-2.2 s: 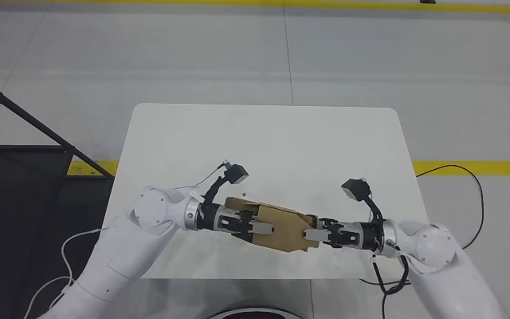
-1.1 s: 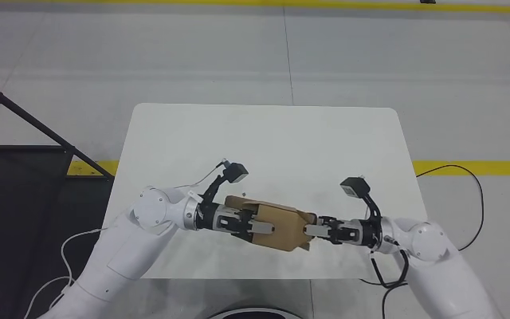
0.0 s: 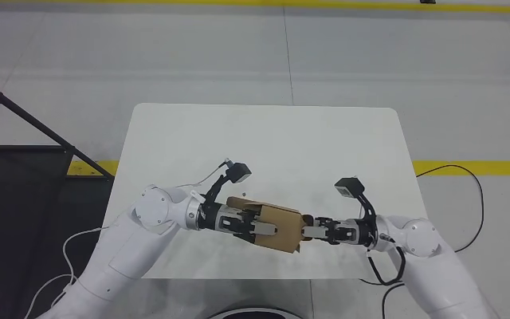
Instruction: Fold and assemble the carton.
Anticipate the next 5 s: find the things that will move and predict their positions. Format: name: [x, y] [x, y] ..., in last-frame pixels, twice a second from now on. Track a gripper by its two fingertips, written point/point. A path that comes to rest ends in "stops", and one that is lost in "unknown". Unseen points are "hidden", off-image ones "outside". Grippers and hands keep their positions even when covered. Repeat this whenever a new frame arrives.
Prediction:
black round object: [308, 226] [306, 227] [304, 228] [304, 230] [304, 230] [303, 233] [303, 234] [304, 234] [308, 234] [312, 233] [318, 231]
robot's right gripper: [303, 231]/[296, 226] [300, 233]/[293, 227] [298, 235]/[292, 229] [294, 237]/[289, 230] [294, 238]/[288, 230] [293, 243]/[288, 233] [293, 246]/[286, 235] [294, 247]/[287, 235] [305, 252]/[292, 231] [316, 249]/[302, 229] [323, 245]/[308, 227]

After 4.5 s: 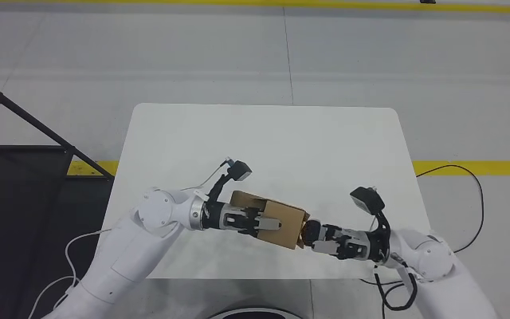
robot's right gripper: [316, 249]/[302, 229] [323, 245]/[308, 227] [324, 243]/[309, 227] [323, 250]/[307, 230] [312, 254]/[298, 233] [311, 241]/[301, 225] [309, 239]/[302, 227] [305, 232]/[303, 229] [309, 233]/[308, 232] stops

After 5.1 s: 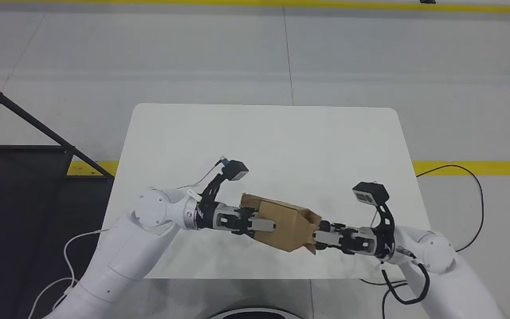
black round object: [323, 234] [325, 234] [325, 234] [325, 234] [321, 233] [316, 232] [312, 231] [310, 230] [308, 229] [311, 225] [309, 225]
robot's right gripper: [312, 234]/[312, 234] [316, 234]/[315, 233] [337, 240]/[315, 225] [339, 248]/[314, 229] [317, 247]/[301, 234] [311, 242]/[300, 233] [307, 237]/[299, 231] [310, 234]/[302, 228] [304, 234]/[297, 229] [308, 229]/[300, 223] [303, 232]/[294, 225]

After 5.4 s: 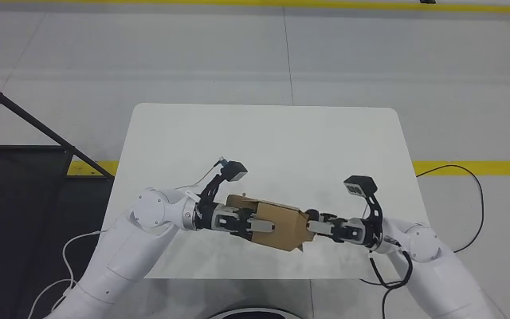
black round object: [312, 221] [318, 219] [315, 220] [312, 222] [311, 224] [311, 226] [308, 224] [317, 216] [324, 223] [322, 228] [315, 230]
robot's right gripper: [309, 226]/[300, 220] [315, 220]/[307, 216] [304, 226]/[297, 222] [301, 228]/[295, 221] [303, 226]/[300, 218] [298, 231]/[297, 225] [294, 229]/[295, 221] [304, 217]/[305, 211] [322, 228]/[321, 220] [313, 242]/[309, 234] [309, 236]/[301, 227]

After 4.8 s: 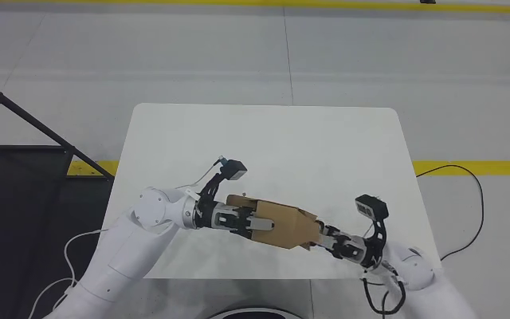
black round object: [317, 231] [312, 229] [310, 234] [309, 234] [314, 232] [332, 227] [341, 225] [329, 224] [320, 223] [315, 225] [316, 228]
robot's right gripper: [312, 237]/[304, 229] [307, 235]/[300, 225] [295, 238]/[291, 227] [291, 239]/[287, 227] [295, 237]/[291, 223] [329, 232]/[322, 218] [332, 237]/[327, 221] [321, 230]/[320, 216] [309, 228]/[308, 217] [309, 228]/[305, 217] [312, 235]/[305, 225]

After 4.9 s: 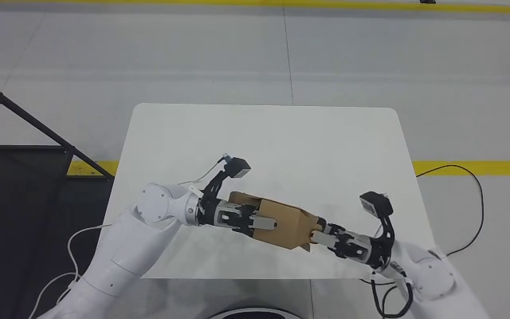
black round object: [317, 228] [312, 226] [306, 225] [303, 225] [303, 223] [303, 223] [302, 226] [300, 229] [297, 229] [297, 227] [304, 223]
robot's right gripper: [313, 236]/[305, 225] [307, 233]/[298, 224] [300, 230]/[293, 223] [294, 230]/[289, 222] [292, 229]/[289, 218] [291, 231]/[294, 215] [285, 234]/[295, 215] [281, 241]/[289, 221] [275, 239]/[282, 219] [278, 236]/[283, 217] [291, 239]/[294, 215]

